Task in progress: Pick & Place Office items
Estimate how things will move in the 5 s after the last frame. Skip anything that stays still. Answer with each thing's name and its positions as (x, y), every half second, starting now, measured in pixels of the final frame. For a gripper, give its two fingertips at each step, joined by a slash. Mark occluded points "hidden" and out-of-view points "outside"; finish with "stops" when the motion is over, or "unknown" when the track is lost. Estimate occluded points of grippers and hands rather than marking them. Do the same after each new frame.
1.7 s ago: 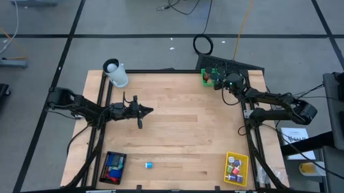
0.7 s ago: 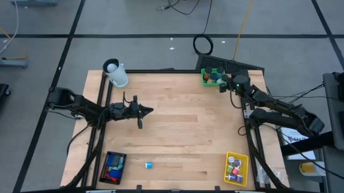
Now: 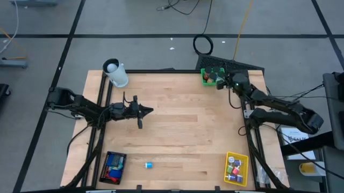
blue thread spool: (148, 165) (148, 165) (148, 165) (148, 165) (148, 165) (148, 165) (149, 166) (155, 156) (170, 132) (174, 123) (174, 122)
robot's left gripper: (154, 109)/(154, 110) (153, 109)/(154, 110) (157, 117)/(157, 118) (156, 137)/(156, 138) (152, 154)/(151, 158) (149, 160)/(147, 171) (149, 163)/(148, 174) (153, 159)/(153, 164) (171, 130)/(172, 135) (175, 119)/(176, 123) (174, 119)/(175, 123)
robot's right gripper: (224, 73)/(225, 73) (221, 75)/(221, 75) (204, 97)/(204, 96) (203, 106)/(203, 105) (202, 106)/(203, 106) (202, 106)/(203, 106) (202, 106)/(203, 106) (202, 107)/(203, 106) (202, 107)/(202, 107) (193, 110)/(193, 109) (178, 120)/(179, 115)

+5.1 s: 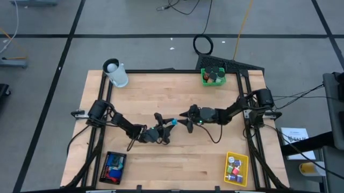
robot's left gripper: (174, 119)/(175, 123) (174, 118)/(175, 123) (174, 118)/(175, 123) (174, 119)/(176, 123) (174, 117)/(176, 124) (166, 113)/(170, 122) (160, 112)/(161, 115) (160, 113)/(160, 113) stops
robot's right gripper: (177, 121)/(179, 115) (178, 124)/(179, 118) (176, 123)/(178, 115) (171, 123)/(172, 117) (171, 123)/(172, 119) (172, 124)/(172, 120) (184, 121)/(185, 117) (210, 146)/(211, 142) (231, 169)/(233, 166) (239, 171)/(242, 168) (240, 174)/(243, 171)

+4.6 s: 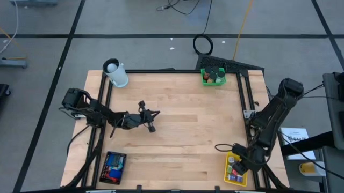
blue thread spool: hidden hidden hidden hidden hidden (241, 168) (240, 167) (240, 165) (239, 162) stops
robot's left gripper: (160, 112)/(160, 112) (160, 112)/(160, 112) (160, 112)/(160, 112) (160, 112)/(160, 112) (160, 112)/(160, 112) (160, 112)/(160, 112) (160, 111)/(160, 112) (160, 111)/(160, 112) (164, 114)/(164, 114) (157, 109)/(157, 109) (148, 103)/(148, 103)
robot's right gripper: (241, 173)/(243, 170) (240, 174)/(243, 171) (241, 174)/(246, 171) (243, 174)/(245, 173) (244, 171)/(245, 171) (241, 164)/(243, 162) (234, 154)/(234, 154) (230, 151)/(230, 151) (222, 141)/(222, 141) (196, 116)/(196, 116) (203, 108)/(203, 108)

